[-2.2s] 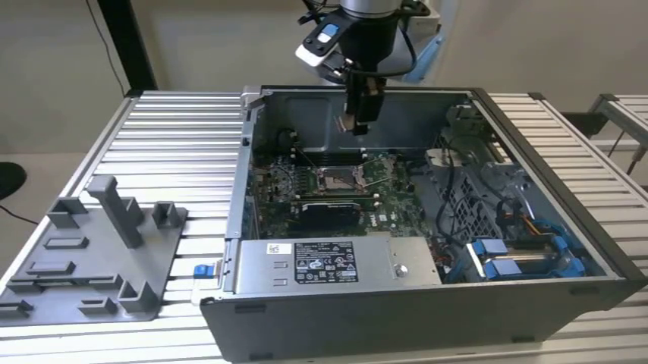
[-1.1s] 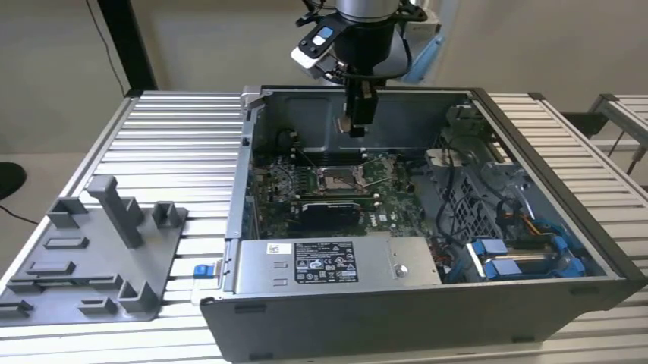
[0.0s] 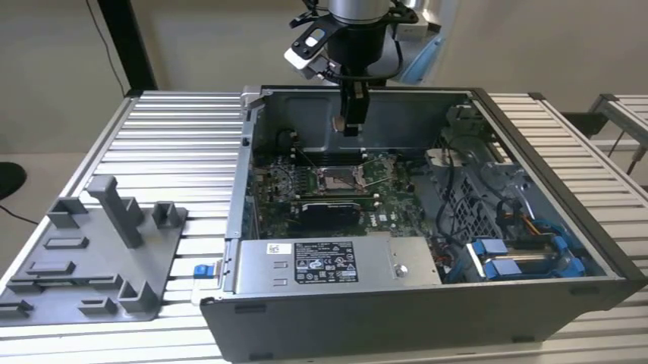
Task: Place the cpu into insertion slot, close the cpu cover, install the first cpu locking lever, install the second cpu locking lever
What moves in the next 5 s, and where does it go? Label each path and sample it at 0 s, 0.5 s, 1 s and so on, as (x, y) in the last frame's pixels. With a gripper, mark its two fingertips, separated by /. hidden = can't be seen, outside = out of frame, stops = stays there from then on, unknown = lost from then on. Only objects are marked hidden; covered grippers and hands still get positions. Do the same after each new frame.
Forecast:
square metallic cpu: (346, 123) (346, 123) (346, 123) (346, 122) (345, 123) (345, 127) (345, 131) (344, 135) (343, 140) (342, 145) (341, 149)
gripper: (347, 129)/(347, 129) (347, 129)/(347, 129) (347, 129)/(347, 129) (346, 127)/(346, 127) (346, 128)/(346, 128) (345, 132)/(345, 132) (345, 136)/(345, 136) (344, 140)/(344, 140) (343, 144)/(343, 144) (343, 149)/(343, 149) (342, 153)/(342, 153)

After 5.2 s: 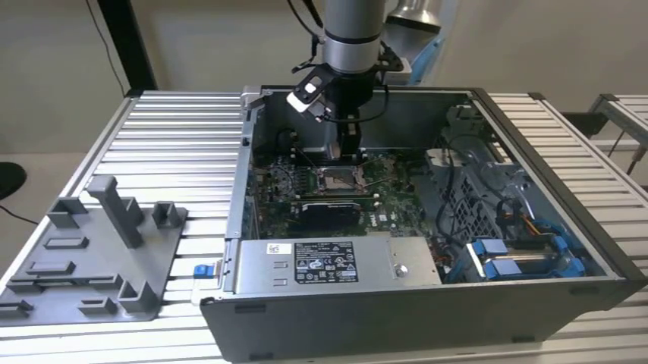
square metallic cpu: (340, 151) (340, 154) (339, 159) (339, 163) (339, 166) (340, 168) (340, 171) stops
gripper: (342, 155)/(342, 155) (342, 159)/(342, 159) (341, 163)/(341, 163) (341, 167)/(341, 167) (340, 171)/(340, 171) (340, 173)/(340, 173) (340, 175)/(340, 175) stops

